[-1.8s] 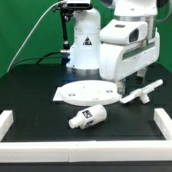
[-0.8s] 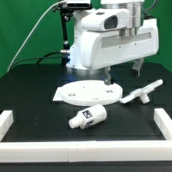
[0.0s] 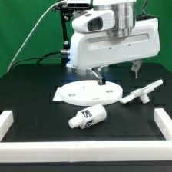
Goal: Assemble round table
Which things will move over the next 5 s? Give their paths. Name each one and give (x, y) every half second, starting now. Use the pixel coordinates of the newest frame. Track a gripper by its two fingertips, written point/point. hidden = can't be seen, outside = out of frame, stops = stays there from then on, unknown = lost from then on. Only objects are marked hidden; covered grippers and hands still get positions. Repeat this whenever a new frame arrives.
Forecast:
white cylindrical table leg: (89, 117) (89, 117) (89, 117) (89, 117) (89, 117) (89, 117) (82, 114) (67, 107) (52, 97) (41, 94) (33, 96)
gripper: (105, 84)/(130, 79) (91, 82)/(121, 78) (87, 84)/(117, 81) (83, 96)/(106, 100) (71, 104)/(92, 109) (72, 119)/(92, 125) (77, 120)/(91, 124) (54, 108)/(68, 109) (44, 101)/(57, 102) (27, 96)/(36, 98) (25, 97)/(31, 100)

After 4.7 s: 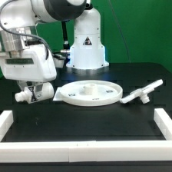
white cylindrical table leg: (36, 93) (30, 98) (29, 100) (28, 102) (27, 103) (26, 104) (25, 105) (23, 107) stops
gripper: (27, 97)/(35, 98) (24, 100)/(27, 103) (24, 102)/(25, 105) (24, 101)/(23, 105) (24, 101)/(23, 107) (24, 101)/(23, 107) (30, 90)/(33, 94) (43, 88)/(50, 92) (56, 82)/(72, 84) (59, 82)/(81, 83) (72, 79)/(97, 78)

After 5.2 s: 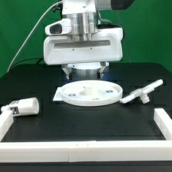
white round tabletop: (91, 93) (91, 93) (91, 93) (91, 93) (91, 93) (90, 93) (88, 92) (86, 90) (86, 92) (92, 98) (99, 109)
gripper: (72, 80)/(97, 78) (86, 81)/(109, 80) (78, 84)/(101, 83) (77, 87)/(98, 85) (77, 91)/(97, 90) (81, 92)/(99, 91) (81, 90)/(94, 90) (78, 88)/(92, 86) (77, 88)/(91, 86) (89, 99)/(105, 98) (88, 101)/(104, 99)

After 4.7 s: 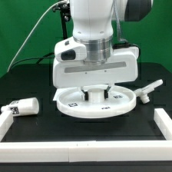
white round tabletop: (96, 102) (101, 114) (104, 121) (112, 125) (117, 127) stops
gripper: (88, 99)/(104, 98) (92, 111)/(109, 109) (93, 118)/(110, 116) (107, 125)/(125, 124) (108, 127)/(125, 126) (102, 122)/(129, 120) (90, 100)/(119, 97) (85, 108)/(112, 103) (68, 105)/(88, 96) (66, 108)/(84, 98) (56, 103)/(69, 93)

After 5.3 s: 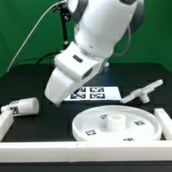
white cylindrical table leg: (22, 107) (22, 107) (22, 107) (22, 107) (22, 107) (22, 107) (22, 106) (27, 102) (38, 93) (44, 86) (49, 82)
gripper: (60, 104)/(73, 93) (39, 107)/(49, 95) (37, 108)/(46, 96) (37, 110)/(45, 97) (41, 115)/(48, 100) (32, 116)/(39, 101) (27, 115)/(34, 100) (28, 112)/(33, 103) (50, 97)/(56, 89) (46, 93)/(55, 86) (52, 85)/(65, 79)

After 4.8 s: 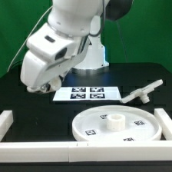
white cylindrical table leg: (45, 85) (53, 78) (49, 80) (71, 74) (68, 76) (104, 77) (101, 80) (105, 83) (112, 84) (118, 82) (129, 77)
gripper: (46, 89)/(57, 82) (49, 81)/(64, 75) (43, 80)/(59, 75) (63, 72)/(81, 66) (57, 73)/(75, 68) (94, 73)/(113, 69) (91, 74)/(110, 70) (106, 77)/(126, 75) (99, 77)/(119, 76) (113, 73)/(133, 72) (120, 58)/(141, 56)

